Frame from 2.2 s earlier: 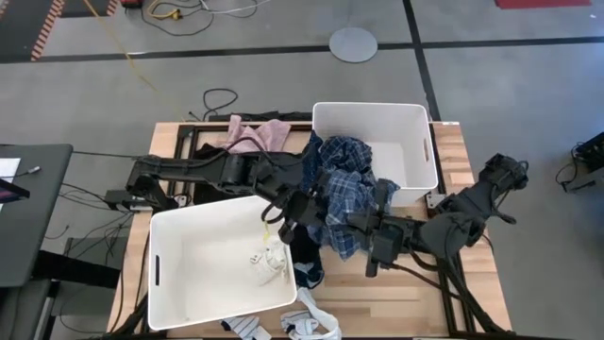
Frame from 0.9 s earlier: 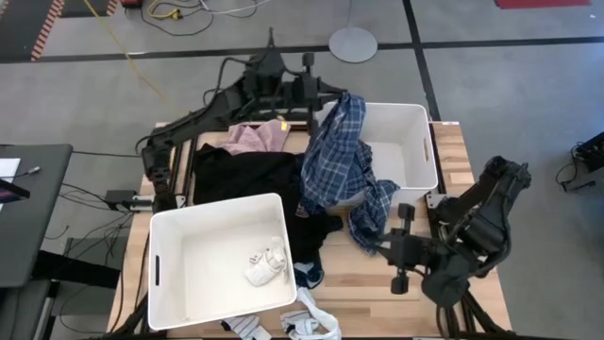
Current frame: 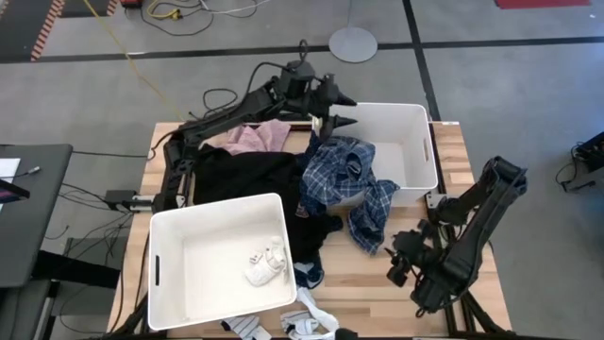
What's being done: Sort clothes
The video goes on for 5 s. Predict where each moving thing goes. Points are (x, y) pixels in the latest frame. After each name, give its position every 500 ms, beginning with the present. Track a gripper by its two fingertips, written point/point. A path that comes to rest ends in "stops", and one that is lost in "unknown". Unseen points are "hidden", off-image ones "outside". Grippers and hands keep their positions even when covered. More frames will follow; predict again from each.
blue plaid shirt: (349, 187) (349, 187) (348, 186) (346, 187) (350, 191) (359, 168) (371, 153) (373, 152) (370, 152) (367, 154) (365, 155)
robot's left gripper: (356, 105)/(356, 120) (356, 127)/(347, 145) (314, 149)/(305, 169) (302, 171)/(294, 188) (322, 174)/(314, 191) (329, 174)/(326, 184) (335, 176)/(335, 177) (337, 157)/(337, 157) (339, 137)/(339, 137) (341, 131)/(341, 131) (339, 118)/(339, 118)
robot's right gripper: (385, 249)/(393, 236) (375, 233)/(387, 221) (368, 215)/(370, 213) (352, 214)/(352, 214) (356, 206)/(356, 206) (375, 150)/(375, 150) (389, 101)/(389, 100) (380, 118)/(394, 107) (384, 129)/(402, 117) (392, 141)/(407, 129) (376, 197)/(385, 177)

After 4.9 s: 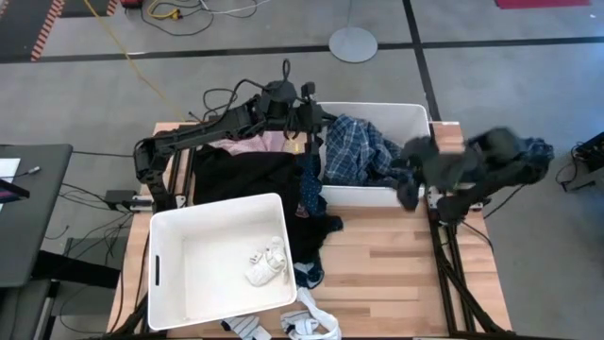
robot's left gripper: (339, 118)/(339, 118) (340, 134)/(339, 140) (338, 120)/(337, 139) (348, 140)/(348, 155) (349, 139)/(348, 154) (324, 125)/(321, 146) (278, 169)/(271, 192) (259, 221)/(250, 242) (249, 262)/(239, 283) (244, 293)/(232, 315) (249, 310)/(237, 332)
robot's right gripper: (379, 184)/(389, 166) (373, 251)/(378, 227) (374, 267)/(382, 243) (371, 268)/(379, 245) (367, 266)/(376, 244) (366, 264)/(374, 241) (357, 272)/(363, 248) (344, 286)/(346, 260) (332, 305)/(330, 279) (318, 327)/(318, 303) (315, 323)/(317, 302)

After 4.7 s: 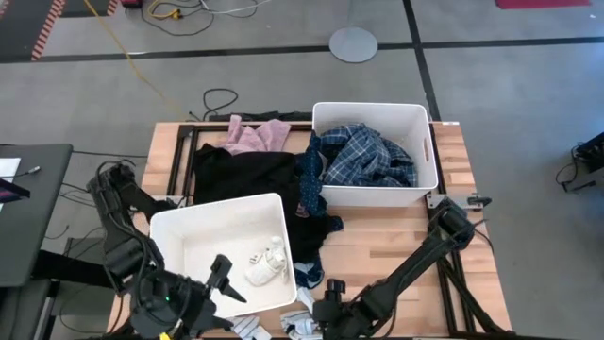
plain white sock: (320, 317) (318, 316) (316, 312) (315, 304) (315, 296) (316, 285) (319, 277) (317, 273) (279, 256) (257, 258) (238, 262)
robot's left gripper: (246, 302)/(234, 324) (248, 313)/(236, 335) (251, 309)/(240, 330) (262, 302)/(251, 324) (297, 297)/(288, 319) (315, 284)/(306, 309) (322, 265)/(318, 281) (317, 273)/(317, 274) (274, 249)/(274, 249) (226, 230)/(226, 230) (223, 249)/(223, 251)
robot's right gripper: (316, 328)/(318, 306) (316, 321)/(318, 305) (319, 314)/(319, 314) (324, 307)/(324, 307) (331, 296)/(331, 296) (326, 290)/(326, 290) (322, 284)/(322, 284) (327, 293)/(327, 289) (339, 308)/(340, 289) (341, 317)/(342, 298) (334, 328)/(334, 309)

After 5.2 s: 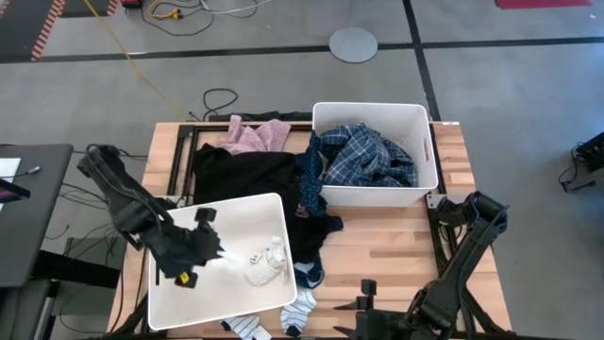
striped white sock: (297, 313) (297, 313) (297, 313) (297, 313) (298, 312) (300, 312) (303, 315) (309, 311) (312, 301) (311, 289) (311, 277)
robot's left gripper: (224, 252)/(223, 256) (229, 258)/(224, 275) (236, 284)/(226, 303) (243, 314)/(231, 334) (244, 318)/(233, 337) (246, 322)/outside (253, 323)/outside (273, 316)/(262, 335) (296, 302)/(287, 322) (308, 285)/(301, 306) (310, 269)/(306, 286)
robot's right gripper: (333, 329)/(334, 310) (331, 338)/(331, 320) (316, 332)/(317, 316) (305, 322)/(306, 306) (306, 308)/(307, 298) (308, 307)/(308, 307) (313, 313)/(313, 313) (319, 312)/(319, 312) (325, 303)/(325, 303) (319, 290)/(319, 290) (316, 283)/(316, 283)

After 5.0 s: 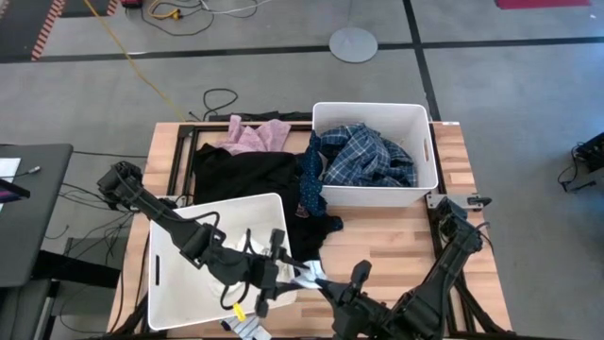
striped white sock: (311, 277) (309, 275) (286, 261) (246, 242) (226, 246) (227, 254) (228, 255) stops
robot's left gripper: (310, 269)/(306, 286) (307, 278)/(306, 279) (278, 258)/(278, 258) (241, 237)/(241, 237) (223, 245)/(223, 246) (219, 242)/(216, 255) (228, 282)/(217, 300) (233, 328)/outside outside (238, 337)/outside outside
robot's right gripper: (316, 283)/(316, 283) (321, 292)/(321, 292) (329, 312)/(333, 294) (337, 326)/(340, 305) (337, 326)/(341, 305) (340, 330)/(343, 309) (340, 331)/(344, 310) (337, 327)/(341, 306) (333, 323)/(337, 302) (333, 323)/(337, 302) (329, 314)/(334, 295)

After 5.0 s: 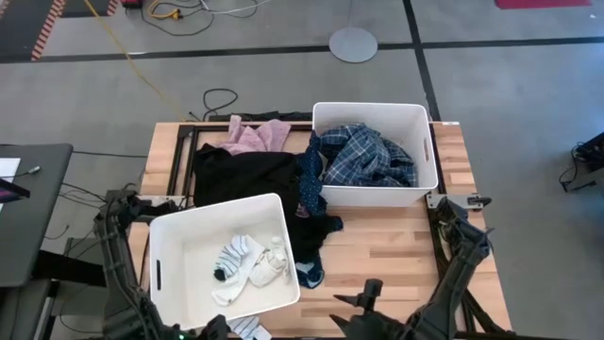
robot's left gripper: outside outside (230, 329)/(217, 338) (234, 334)/outside (227, 306)/(216, 319) (207, 271)/(202, 291) (205, 270)/(201, 290) (207, 274)/(202, 294) (207, 274)/(202, 294) (207, 274)/(203, 294) (208, 284)/(202, 305)
robot's right gripper: (329, 314)/(334, 295) (324, 316)/(328, 297) (323, 316)/(327, 297) (323, 317)/(327, 297) outside/(315, 335) outside/(294, 334) outside/(267, 332) (252, 332)/(255, 317) (251, 336)/(252, 322) (249, 336)/(249, 336) outside

